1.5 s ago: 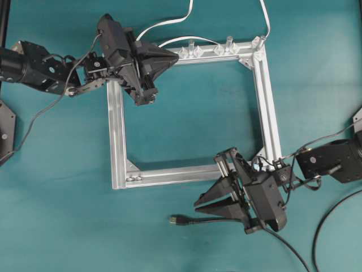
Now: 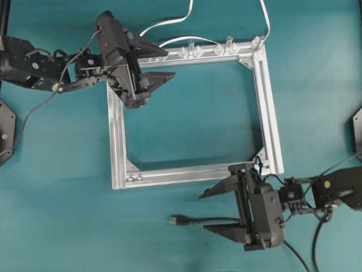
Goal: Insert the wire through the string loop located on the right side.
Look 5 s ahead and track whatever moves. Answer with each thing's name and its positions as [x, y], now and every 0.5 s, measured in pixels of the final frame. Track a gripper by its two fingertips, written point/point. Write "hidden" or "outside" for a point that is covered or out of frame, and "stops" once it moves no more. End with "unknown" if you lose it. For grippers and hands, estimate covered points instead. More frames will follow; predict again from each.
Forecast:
black USB cable: [268, 231] [268, 231] [268, 231] [268, 231] [269, 231] [270, 231] [270, 231] [275, 226] [282, 222] [292, 218] [311, 211]
robot's right gripper: [205, 233]/[199, 196] [204, 233]/[199, 197] [202, 236]/[198, 201] [203, 235]/[199, 209] [203, 235]/[200, 209] [206, 223]/[206, 221] [206, 223]/[205, 221] [209, 224]/[209, 221] [214, 224]/[213, 221] [229, 219]/[229, 216] [268, 214]/[267, 211]

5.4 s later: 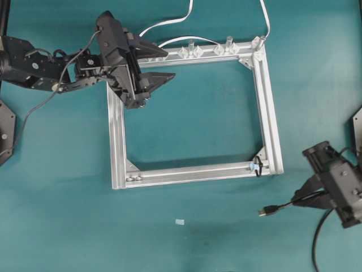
black USB cable: [321, 205] [326, 199] [329, 190] [331, 182] [331, 182] [331, 182] [330, 182] [334, 181] [331, 181] [326, 180] [324, 180]
robot's left gripper: [165, 50]/[175, 78] [165, 50]/[175, 78] [165, 50]/[175, 78] [165, 50]/[175, 78] [166, 50]/[176, 78] [166, 50]/[176, 77] [166, 50]/[176, 78] [166, 49]/[176, 77] [166, 50]/[176, 78] [166, 50]/[176, 78] [169, 57]/[178, 85]
robot's right gripper: [293, 203]/[292, 201] [301, 195]/[300, 193] [297, 170]/[296, 167] [296, 160]/[296, 158] [297, 160]/[296, 158] [297, 160]/[296, 158] [296, 160]/[296, 158] [286, 161]/[285, 158] [270, 163]/[270, 160] [258, 164]/[258, 162] [258, 164]/[258, 162]

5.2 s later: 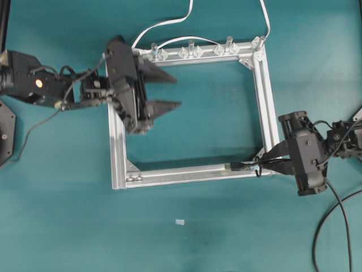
black USB cable: [324, 180] [324, 180] [324, 180] [323, 180] [323, 180] [323, 180] [323, 180] [323, 180] [321, 182] [319, 183] [316, 185]
robot's left gripper: [174, 77]/[181, 107] [175, 124]/[177, 154] [189, 151]/[189, 182] [205, 155]/[205, 186] [235, 155]/[236, 186] [242, 152]/[244, 177] [242, 156]/[244, 180] [238, 162]/[239, 173] stops
robot's right gripper: [258, 164]/[258, 162] [258, 164]/[258, 162] [258, 164]/[258, 162] [257, 164]/[257, 161] [256, 163]/[256, 160] [258, 163]/[257, 160] [257, 163]/[257, 160] [256, 162]/[256, 160] [260, 162]/[260, 160] [263, 165]/[262, 160] [273, 181]/[267, 145]

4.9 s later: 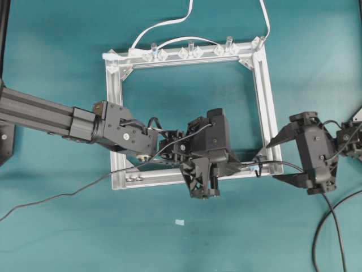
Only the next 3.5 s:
black USB cable: [317, 185] [308, 185] [295, 184] [276, 182] [261, 178] [257, 174] [256, 172] [255, 170]
robot's left gripper: [238, 161]/[239, 173] [236, 161]/[237, 173] [202, 157]/[202, 169] [165, 153]/[166, 165] [128, 166]/[129, 178] [104, 167]/[104, 178] [96, 166]/[97, 177] [94, 161]/[95, 180]

